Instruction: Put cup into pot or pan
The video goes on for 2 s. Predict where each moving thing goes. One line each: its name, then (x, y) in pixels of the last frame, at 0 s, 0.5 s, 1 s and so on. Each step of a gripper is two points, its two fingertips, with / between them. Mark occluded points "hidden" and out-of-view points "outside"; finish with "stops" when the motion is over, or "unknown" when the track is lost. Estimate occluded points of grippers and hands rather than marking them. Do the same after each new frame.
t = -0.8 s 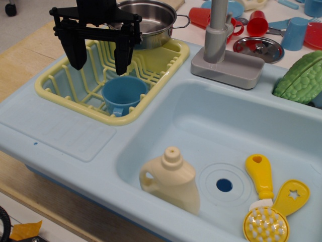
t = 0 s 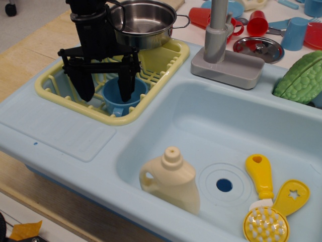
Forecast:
blue cup with handle: (125, 97) (124, 95) (124, 92) (110, 49) (131, 13)
black robot gripper: (88, 101)/(126, 101) (96, 105)/(123, 103) (100, 101)/(112, 99) (83, 57)/(97, 54) outside

